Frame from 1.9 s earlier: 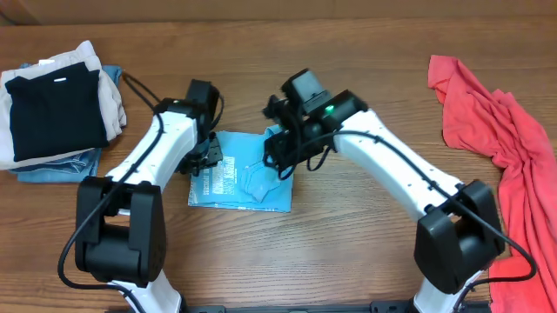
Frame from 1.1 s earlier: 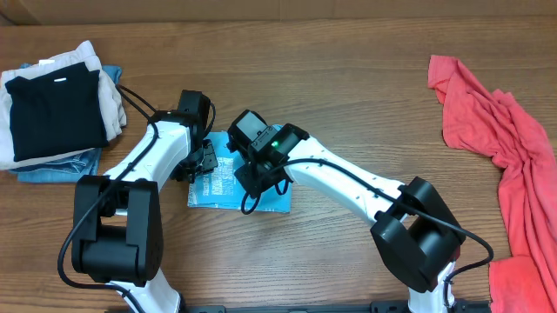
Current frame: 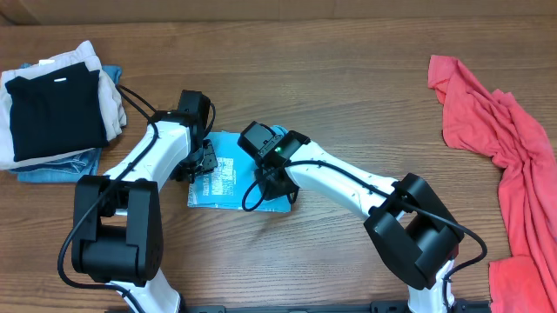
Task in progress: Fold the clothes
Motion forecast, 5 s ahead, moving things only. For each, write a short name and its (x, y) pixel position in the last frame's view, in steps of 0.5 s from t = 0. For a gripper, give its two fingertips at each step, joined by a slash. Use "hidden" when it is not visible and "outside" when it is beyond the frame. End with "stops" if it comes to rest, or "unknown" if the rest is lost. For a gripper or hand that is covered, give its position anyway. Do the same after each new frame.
light blue printed t-shirt: (241, 171) (241, 171) (241, 171) (241, 171) (242, 171) (243, 171) (243, 171) (244, 171) (244, 173) (245, 174) (241, 184)
robot's left gripper: (187, 174)/(200, 170) (187, 174)/(201, 171) (187, 174)/(201, 170) (187, 175)/(201, 171) (187, 175)/(201, 171) (187, 175)/(201, 171) (187, 175)/(201, 171) (186, 176)/(201, 172) (184, 181)/(197, 178) (191, 109)/(213, 106) (203, 147)/(223, 146)
robot's right gripper: (282, 187)/(283, 187) (306, 183)/(309, 183) (257, 155)/(264, 153) (253, 179)/(259, 177) (294, 172)/(300, 171) (283, 151)/(289, 149) (267, 142)/(274, 140) (316, 142)/(322, 142) (312, 162)/(320, 161) (294, 177)/(303, 176) (278, 189)/(288, 188)

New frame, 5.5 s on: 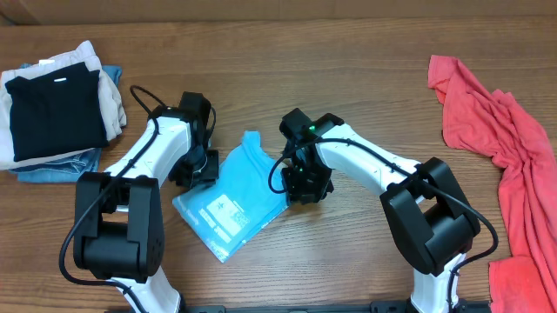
light blue printed t-shirt: (235, 199) (238, 207) (238, 208) (238, 208) (225, 195) (183, 154) (142, 112) (99, 104) (73, 104) (66, 103) (67, 99)
robot's left gripper: (194, 185)/(208, 184) (201, 205)/(209, 204) (191, 151)/(220, 146) (221, 159)/(244, 158) (238, 167)/(241, 167) (207, 143)/(208, 143) (128, 83)/(130, 83) (67, 62)/(69, 61) (14, 66)/(15, 66) (10, 61)/(11, 61) (16, 63)/(17, 63)
robot's right gripper: (290, 204)/(302, 202) (305, 176)/(318, 175) (308, 177)/(322, 175) (309, 178)/(323, 176) (309, 179)/(323, 177) (326, 173)/(336, 172) (348, 151)/(359, 151) (350, 153)/(361, 153) stops

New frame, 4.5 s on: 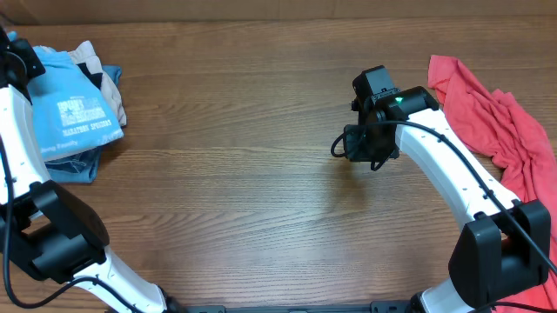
robot's left gripper: (9, 60)/(10, 60) (17, 64)/(18, 64) outside/(13, 67) outside/(22, 65) (83, 50)/(128, 43) (171, 82)/(213, 84) (161, 111)/(207, 114) (131, 175)/(187, 183) (134, 220)/(188, 227) (134, 224)/(189, 231) (134, 225)/(189, 231)
robot's right gripper: (351, 155)/(362, 155) (351, 155)/(362, 155) (351, 155)/(362, 155) (348, 155)/(365, 155) (322, 128)/(361, 129) (360, 119)/(399, 126) (381, 122)/(423, 130) (395, 173)/(440, 175) (394, 181)/(438, 184) (400, 183)/(447, 185) (405, 191)/(454, 187)

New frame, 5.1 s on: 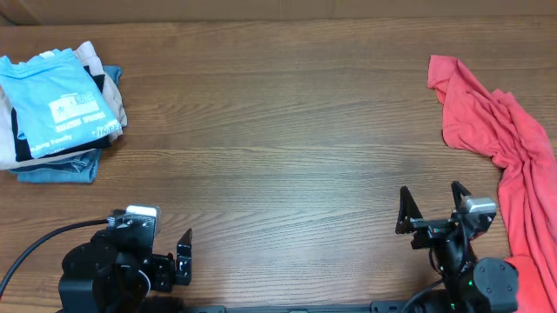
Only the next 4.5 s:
robot's left gripper: (134, 225)/(189, 231) (135, 225)/(189, 231) (135, 225)/(189, 231) (135, 225)/(189, 231) (137, 213)/(191, 219) (149, 184)/(198, 189) (144, 184)/(192, 184) stops
robot's right gripper: (404, 187)/(452, 182) (394, 175)/(440, 170) (390, 179)/(435, 174) stops

